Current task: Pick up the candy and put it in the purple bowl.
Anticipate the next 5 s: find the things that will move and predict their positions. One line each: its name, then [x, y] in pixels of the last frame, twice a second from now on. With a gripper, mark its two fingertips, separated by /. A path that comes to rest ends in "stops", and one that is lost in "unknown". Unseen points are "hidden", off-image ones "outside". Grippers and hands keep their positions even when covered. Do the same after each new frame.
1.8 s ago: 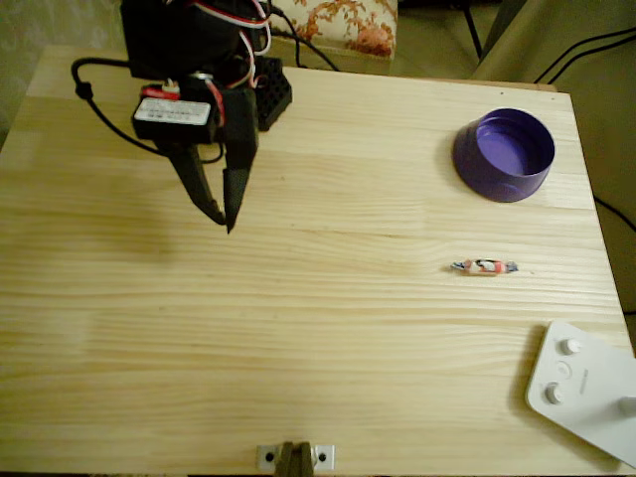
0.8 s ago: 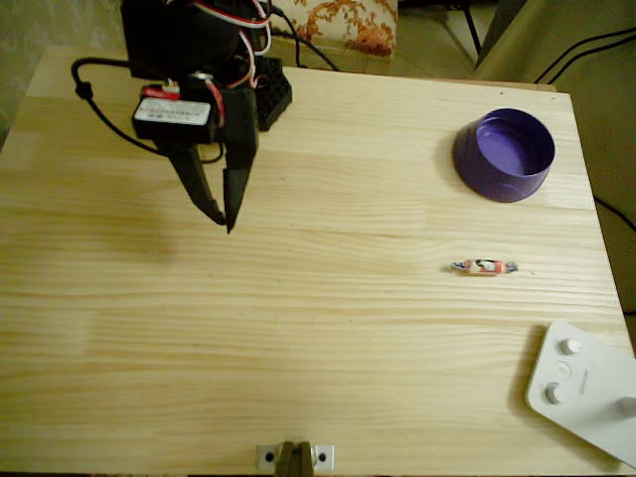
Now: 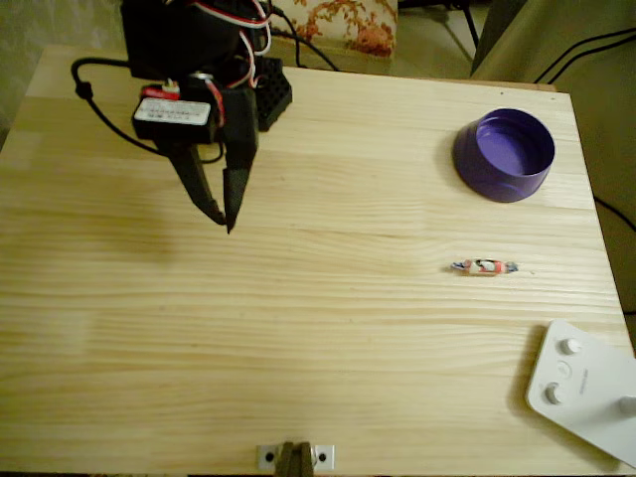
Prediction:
gripper: [228, 230]/[228, 230] [228, 230]/[228, 230] [228, 230]/[228, 230] [234, 229]/[234, 229] [237, 241]/[237, 241] [292, 257]/[292, 257] [375, 207]/[375, 207] [431, 200]/[431, 200] [513, 195]/[513, 195] [524, 217]/[524, 217] [509, 246]/[509, 248]

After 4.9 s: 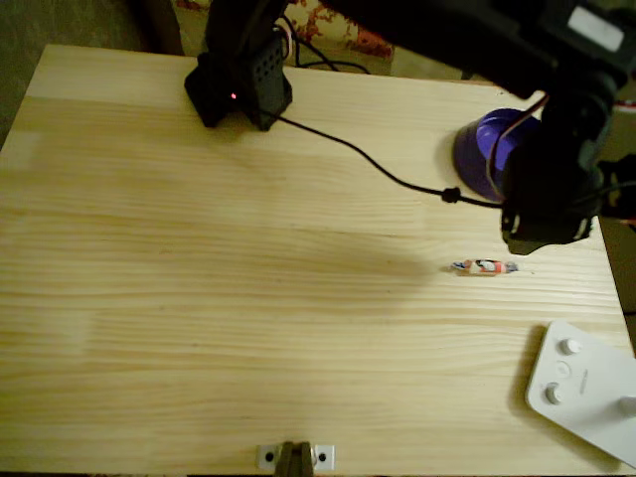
gripper: [513, 245]/[513, 246] [507, 246]/[506, 253] [501, 243]/[498, 262] [478, 235]/[473, 267] [494, 243]/[489, 277] [490, 255]/[484, 290] [486, 257]/[481, 287] [482, 255]/[475, 283] [487, 254]/[481, 278] [489, 254]/[487, 261] [489, 258]/[487, 264]

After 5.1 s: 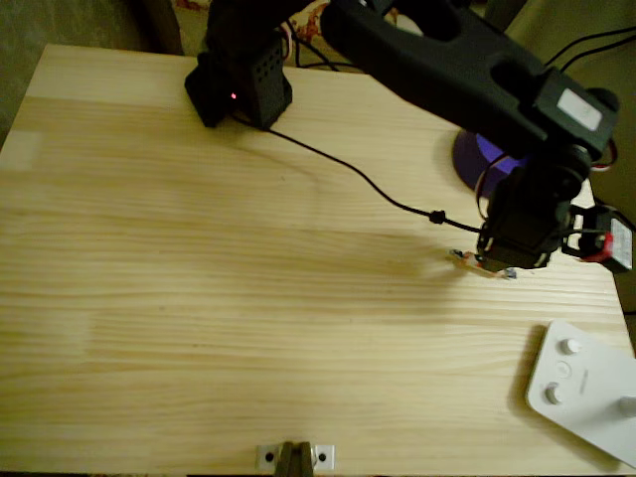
wrapped candy: [483, 264] [483, 264] [483, 264] [483, 264] [483, 264] [483, 264] [483, 264] [484, 260] [485, 256] [486, 253] [497, 242]
gripper: [489, 258]/[487, 264] [486, 257]/[477, 279] [483, 255]/[473, 284] [466, 249]/[454, 277] [469, 251]/[458, 279] [477, 246]/[466, 273] [478, 249]/[468, 272] [482, 251]/[473, 273] [479, 249]/[470, 270] [478, 249]/[474, 257] [494, 251]/[490, 259]

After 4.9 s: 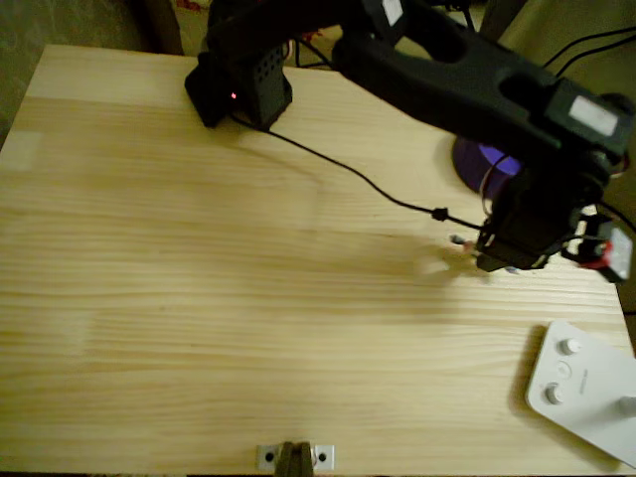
wrapped candy: [484, 254] [548, 192] [572, 129] [568, 94] [542, 123] [507, 157] stops
gripper: [485, 253]/[481, 262] [554, 200]/[549, 210] [573, 119]/[571, 128] [562, 95]/[562, 105] [550, 117]/[550, 127] [541, 115]/[540, 133] [548, 128]/[548, 128] [519, 161]/[519, 161] [441, 218]/[441, 218] [319, 289]/[319, 289] [250, 259]/[250, 259]

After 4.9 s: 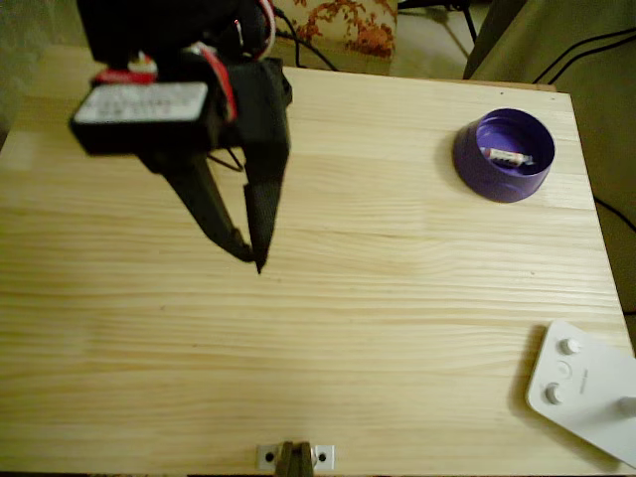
gripper: [258, 270]/[258, 270] [224, 243]/[224, 243] [228, 233]/[228, 233] stops

